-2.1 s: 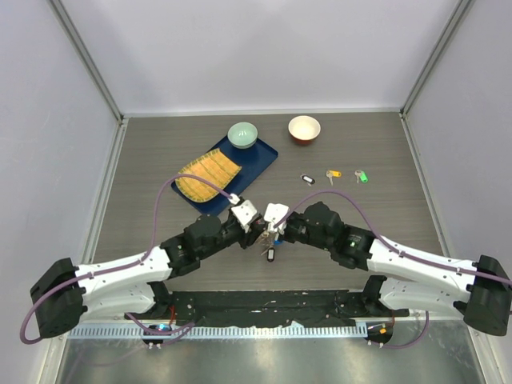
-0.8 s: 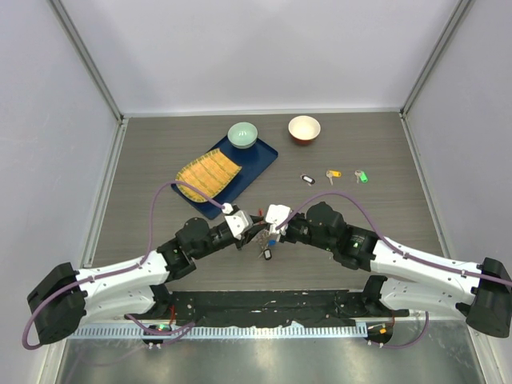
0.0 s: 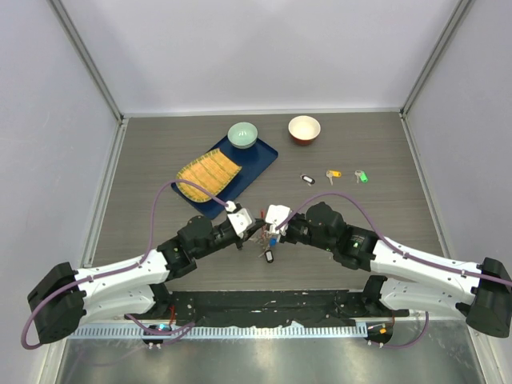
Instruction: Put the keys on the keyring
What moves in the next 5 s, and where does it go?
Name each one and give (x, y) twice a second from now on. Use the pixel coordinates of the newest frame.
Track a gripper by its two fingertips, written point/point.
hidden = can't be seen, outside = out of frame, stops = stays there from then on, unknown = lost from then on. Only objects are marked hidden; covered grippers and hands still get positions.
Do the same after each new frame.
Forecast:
keyring with bunch of keys: (266, 240) (266, 240) (264, 239) (263, 237) (262, 235) (261, 233) (261, 233) (262, 232) (259, 230) (255, 219) (251, 216)
robot's left gripper: (264, 221)/(264, 221) (260, 222)/(260, 222) (259, 222)/(259, 223) (260, 221)/(260, 221) (261, 220)/(261, 220) (261, 216)/(261, 216) (261, 216)/(261, 216) (261, 215)/(261, 215) (258, 209)/(258, 209) (248, 192)/(248, 192) (243, 198)/(243, 198)
robot's right gripper: (268, 221)/(268, 220) (268, 214)/(276, 199) (271, 212)/(280, 200) (267, 214)/(274, 202) (264, 215)/(271, 203) (262, 218)/(269, 205) (267, 206)/(276, 194) (264, 208)/(273, 196) (257, 215)/(266, 202) (279, 183)/(292, 173) (306, 169)/(315, 166)

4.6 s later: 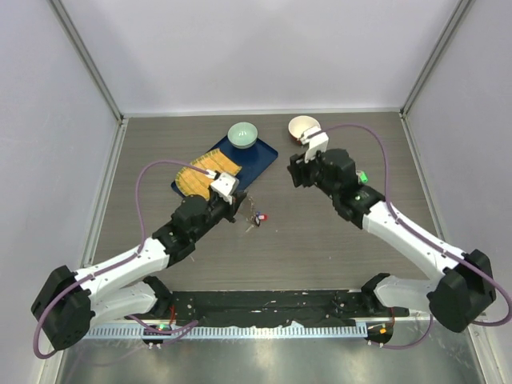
keyring with bunch of keys: (254, 215) (250, 217) (248, 218) (248, 218) (248, 218) (248, 219) (251, 226) (254, 231) (259, 233) stops
key with black tag: hidden (307, 179) (307, 179) (307, 179) (307, 178) (306, 178) (302, 179) (289, 188) (280, 201) (275, 212) (272, 219)
robot's left gripper: (246, 193)/(246, 193) (242, 199)/(242, 199) (241, 200)/(241, 200) (241, 200)/(241, 200) (242, 200)/(242, 200) (242, 200)/(242, 200) (245, 206)/(245, 206) (250, 211)/(250, 211) (260, 216)/(260, 216) (264, 216)/(264, 216) (264, 218)/(264, 218)
robot's right gripper: (289, 168)/(304, 160) (307, 172)/(314, 169) (304, 172)/(307, 171) (303, 174)/(307, 172) (300, 171)/(306, 168) (301, 173)/(303, 172) (305, 176)/(305, 176) (288, 183)/(288, 183) (281, 195)/(281, 195) (274, 209)/(274, 209) (272, 215)/(272, 215)

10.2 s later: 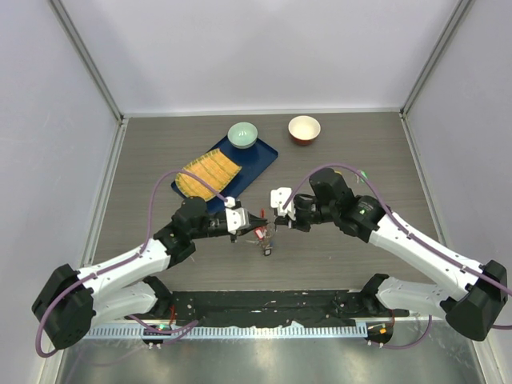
keyring with bunch of keys: (265, 235) (267, 234) (273, 234) (269, 234) (272, 238) (274, 238) (274, 238) (274, 238) (274, 239) (274, 241) (274, 245)
key with black tag: (275, 226) (279, 224) (282, 223) (280, 228) (280, 229) (282, 231) (281, 231) (281, 233) (281, 234) (280, 237) (277, 239)
robot's left gripper: (267, 223)/(267, 223) (270, 221)/(270, 221) (271, 218)/(271, 218) (271, 224)/(271, 224) (274, 228)/(274, 228) (275, 226)/(275, 226) (275, 226)/(275, 226) (276, 226)/(276, 226) (276, 227)/(276, 227) (276, 230)/(276, 230) (276, 234)/(276, 234)
robot's right gripper: (276, 221)/(276, 221) (280, 217)/(280, 217) (284, 219)/(284, 219) (281, 221)/(281, 221) (280, 222)/(280, 222) (282, 224)/(282, 224) (282, 225)/(282, 225) (282, 225)/(282, 225) (282, 226)/(282, 226) (282, 230)/(282, 230) (281, 233)/(281, 233)

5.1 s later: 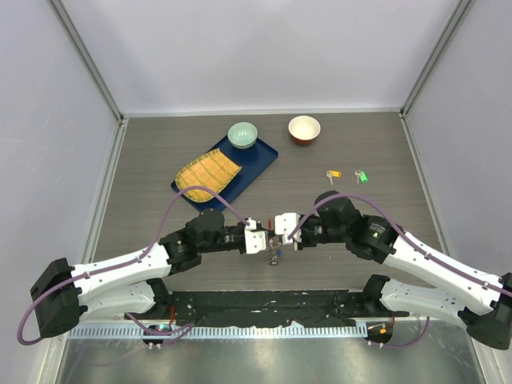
robot's left gripper: (276, 234)/(276, 234) (278, 235)/(278, 235) (278, 233)/(278, 233) (273, 227)/(273, 227) (266, 215)/(266, 215) (267, 222)/(267, 222) (271, 224)/(271, 224) (273, 227)/(273, 227) stops

